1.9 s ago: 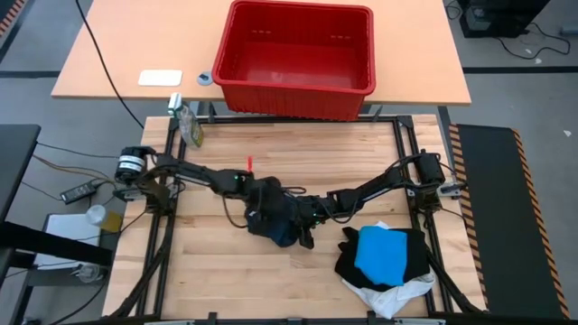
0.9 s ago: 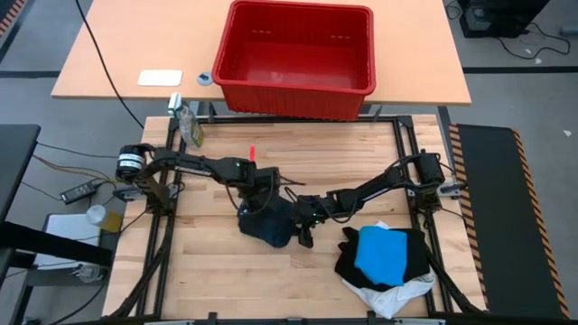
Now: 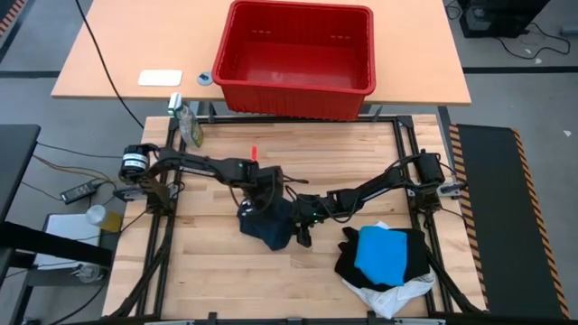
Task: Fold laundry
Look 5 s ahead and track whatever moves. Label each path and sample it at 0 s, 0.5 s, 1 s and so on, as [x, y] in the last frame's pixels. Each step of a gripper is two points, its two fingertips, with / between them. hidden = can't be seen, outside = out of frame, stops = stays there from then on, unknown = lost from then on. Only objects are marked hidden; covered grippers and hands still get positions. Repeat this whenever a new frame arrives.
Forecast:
navy blue garment: [266, 223] [266, 223] [259, 223] [259, 223] [261, 223] [262, 221] [261, 219] [261, 218] [259, 218] [257, 216] [258, 213]
robot's left gripper: [272, 205]/[269, 215] [268, 208]/[266, 216] [259, 215]/[259, 216] [261, 217]/[261, 217] [265, 226]/[272, 237] [269, 232]/[276, 240] [264, 222]/[275, 232] [262, 226]/[268, 232] [256, 227]/[257, 228] [259, 205]/[260, 205] [264, 196]/[265, 196]
robot's right gripper: [284, 234]/[284, 223] [284, 233]/[284, 223] [284, 232]/[285, 222] [283, 231]/[282, 221] [294, 225]/[294, 214] [305, 223]/[303, 213] [280, 223]/[277, 213] [279, 225]/[277, 215] [282, 227]/[280, 216] stops

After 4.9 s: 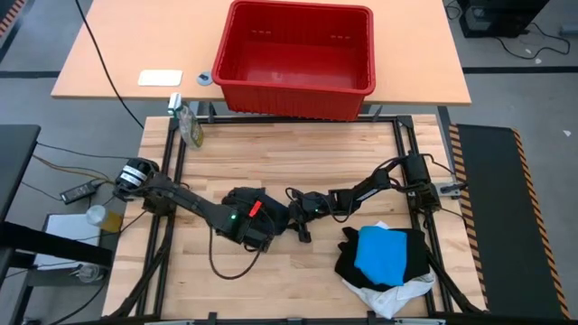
robot's left gripper: [262, 195]/[263, 195] [266, 197]/[267, 197] [262, 198]/[274, 203] [234, 194]/[244, 203] [249, 205]/[252, 214] [254, 203]/[258, 211] [252, 206]/[257, 214] [246, 215]/[251, 215] [235, 215]/[244, 214] [235, 201]/[245, 203] [240, 196]/[251, 201]
robot's right gripper: [283, 230]/[281, 220] [282, 231]/[281, 221] [282, 231]/[281, 221] [282, 231]/[281, 221] [286, 226]/[285, 215] [268, 220]/[268, 209] [271, 221]/[272, 211] [271, 220]/[272, 210] [271, 220]/[271, 211] [271, 222]/[271, 212] [273, 226]/[271, 216]

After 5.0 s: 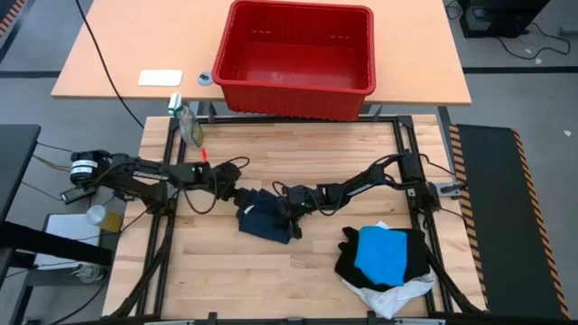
navy blue garment: [265, 216] [268, 214] [268, 215] [269, 215] [272, 215] [279, 204] [276, 183] [274, 178] [270, 176] [272, 173] [274, 170]
robot's left gripper: [240, 196]/[251, 201] [261, 203]/[267, 212] [266, 212]/[267, 222] [259, 213]/[262, 223] [261, 219]/[262, 219] [272, 211]/[272, 211] [271, 186]/[271, 186] [271, 178]/[271, 178] [269, 177]/[269, 177] [270, 177]/[271, 177] [273, 173]/[274, 173]
robot's right gripper: [273, 226]/[271, 216] [274, 220]/[272, 210] [274, 220]/[272, 211] [274, 220]/[272, 211] [283, 204]/[282, 194] [309, 210]/[312, 207] [305, 195]/[311, 200] [281, 182]/[284, 194] [275, 189]/[277, 202] [278, 191]/[279, 205] [284, 172]/[282, 186]

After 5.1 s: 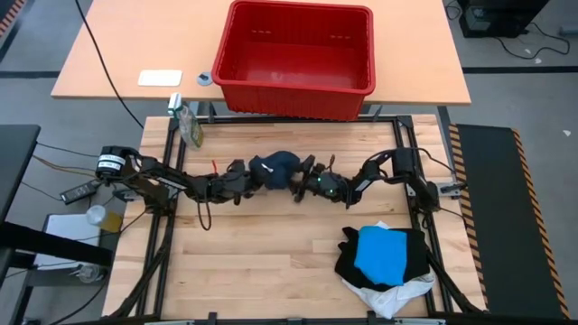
navy blue garment: [275, 170] [273, 160] [271, 149] [273, 145] [276, 147] [281, 150] [283, 156] [308, 176] [345, 206] [372, 232] [379, 246]
robot's left gripper: [274, 173]/[274, 172] [279, 168]/[279, 168] [273, 150]/[273, 150] [271, 145]/[272, 145] [274, 150]/[274, 150] [276, 159]/[277, 159] [280, 163]/[283, 165] [299, 179]/[300, 181] [346, 216]/[347, 221] [375, 247]/[376, 253] [381, 266]/[383, 271]
robot's right gripper: [285, 166]/[283, 180] [280, 157]/[277, 168] [288, 161]/[291, 163] [291, 175]/[296, 169] [268, 170]/[273, 158] [278, 158]/[280, 145] [279, 174]/[279, 157] [307, 198]/[303, 180] [360, 228]/[351, 210] [396, 256]/[384, 241] [423, 266]/[411, 253]

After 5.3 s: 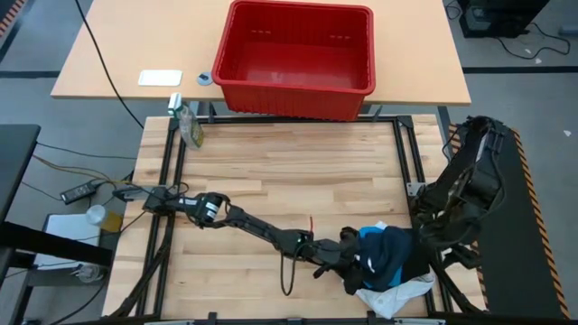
navy blue garment: [385, 256] [385, 257] [384, 257] [382, 257] [381, 256] [379, 257] [378, 258] [380, 258] [379, 257] [376, 254] [369, 238]
bright blue folded cloth: [381, 255] [381, 255] [380, 255] [379, 255] [378, 255] [378, 256] [377, 256] [377, 256] [375, 254] [373, 251] [365, 235]
black folded garment: [384, 258] [383, 258] [382, 258] [381, 258] [380, 258] [380, 258] [379, 258] [379, 258] [378, 256] [376, 254] [369, 238]
white folded garment: [387, 275] [387, 275] [387, 275] [387, 275] [387, 275] [387, 275] [387, 275] [385, 275] [383, 273] [381, 269] [373, 252]
robot's left gripper: [374, 269]/[376, 275] [376, 267]/[378, 272] [369, 263]/[373, 273] [356, 249]/[361, 261] [369, 232]/[372, 243] [358, 240]/[362, 250] [355, 247]/[359, 257] [360, 249]/[363, 259] [358, 248]/[361, 258] [355, 251]/[359, 260] [345, 238]/[348, 248]
robot's right gripper: [443, 272]/[429, 260] [390, 255]/[384, 239] [385, 263]/[381, 248] [386, 264]/[382, 248] [379, 256]/[376, 241] [382, 259]/[380, 245] [385, 268]/[379, 253] [391, 271]/[385, 257] [405, 310]/[395, 299] [390, 293]/[382, 287] [377, 275]/[369, 269]

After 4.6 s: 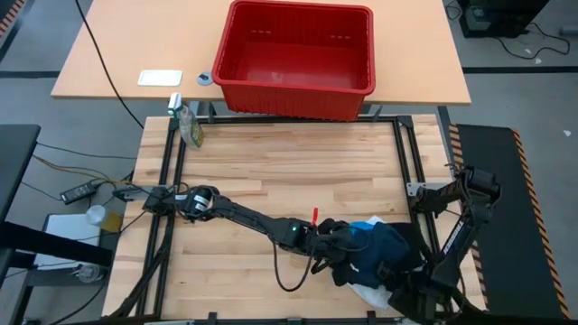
navy blue garment: [376, 254] [368, 236] [360, 215] [350, 190] [339, 168] [330, 152] stops
bright blue folded cloth: [372, 251] [364, 233] [357, 213] [348, 188] [341, 173] hidden hidden hidden hidden hidden hidden
black folded garment: [376, 254] [368, 236] [361, 217] [354, 194] [346, 174] [338, 158] stops
white folded garment: [380, 269] [372, 250] [364, 230] [355, 207] [345, 186] [337, 172] stops
robot's left gripper: [353, 249]/[357, 259] [341, 235]/[345, 245] [336, 213]/[339, 222] [333, 188]/[335, 196] [323, 159]/[325, 167] [316, 146]/[318, 153] [311, 144]/[313, 151] [310, 142]/[312, 151] [300, 130]/[304, 144] [299, 176]/[302, 185] [326, 181]/[329, 189]
robot's right gripper: [387, 290]/[379, 284] [375, 272]/[368, 266] [365, 251]/[358, 245] [355, 228]/[349, 222] [338, 197]/[333, 190] [326, 183]/[322, 174] [324, 181]/[322, 172] [330, 179]/[329, 170] [337, 168]/[340, 159] [353, 161]/[358, 154] [359, 155]/[365, 149]

